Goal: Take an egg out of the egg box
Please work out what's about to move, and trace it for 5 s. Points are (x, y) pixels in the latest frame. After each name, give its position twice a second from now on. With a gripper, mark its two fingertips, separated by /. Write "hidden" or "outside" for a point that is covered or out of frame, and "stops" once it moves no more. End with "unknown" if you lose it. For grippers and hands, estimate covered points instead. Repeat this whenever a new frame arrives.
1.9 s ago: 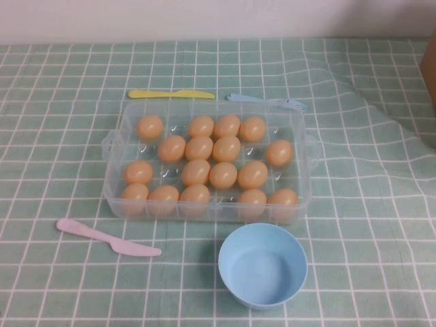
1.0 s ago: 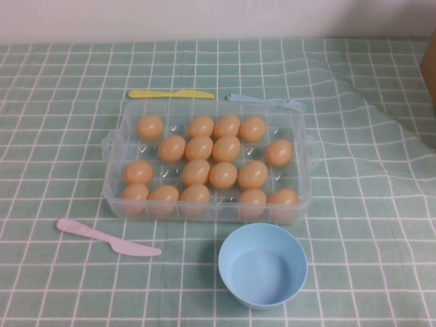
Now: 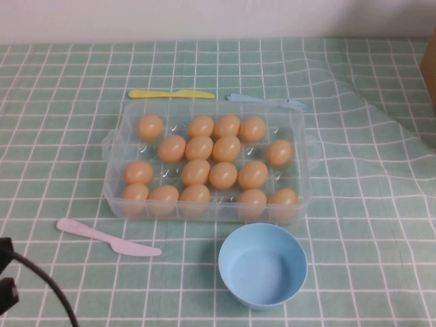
robot's left gripper: (6, 249)/(6, 249) (46, 201)/(46, 201) (134, 156)/(134, 156) (148, 160)/(148, 160) (132, 161)/(132, 162) (133, 149)/(150, 166) (142, 156)/(154, 177) (140, 159)/(153, 180) (136, 155)/(150, 175) (137, 162)/(151, 181) (137, 167)/(149, 183)

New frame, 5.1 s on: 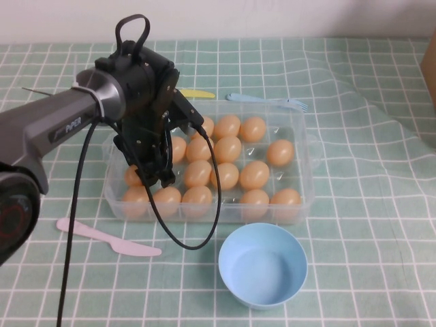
brown egg: (139, 175) (154, 135) (232, 191) (236, 246) (241, 260) (244, 267) (245, 275) (246, 280) (244, 275) (241, 269) (242, 271)
robot's left gripper: (137, 167)/(149, 182) (145, 125)/(160, 141) (230, 175)/(247, 196) (230, 247)/(245, 269) (245, 248)/(259, 268) (240, 250)/(253, 270) (241, 236)/(259, 262) (241, 182)/(242, 183) (147, 200)/(147, 200) (143, 201)/(144, 202) (5, 198)/(6, 198)

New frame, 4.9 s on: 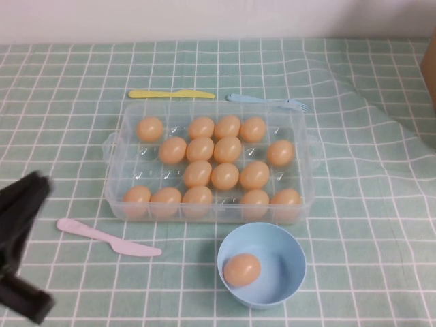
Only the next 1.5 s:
brown egg: (242, 270) (245, 277) stops
robot's left gripper: (43, 184)/(44, 184) outside (3, 314)/(3, 314) (3, 314)/(3, 314)

